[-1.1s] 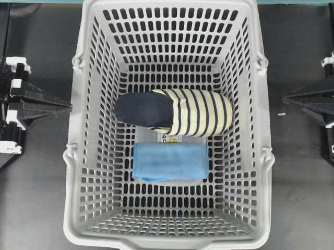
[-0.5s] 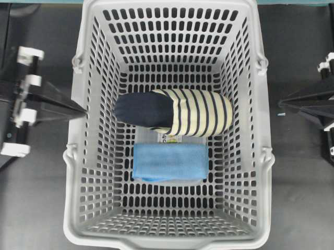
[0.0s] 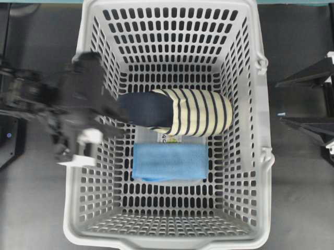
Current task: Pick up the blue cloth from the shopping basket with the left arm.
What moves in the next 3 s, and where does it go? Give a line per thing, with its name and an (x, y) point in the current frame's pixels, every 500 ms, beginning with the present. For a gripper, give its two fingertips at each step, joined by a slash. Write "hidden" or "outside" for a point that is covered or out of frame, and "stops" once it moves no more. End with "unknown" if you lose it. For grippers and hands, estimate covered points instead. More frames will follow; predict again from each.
blue cloth: (170, 162) (170, 162) (170, 162) (172, 162) (175, 160) (176, 155) (175, 147)
robot's left gripper: (148, 117)/(146, 139) (191, 139)/(187, 177) (182, 148)/(180, 183) (181, 155)/(180, 177) (182, 159)/(182, 166) (185, 139)/(185, 148) (182, 137)/(181, 147)

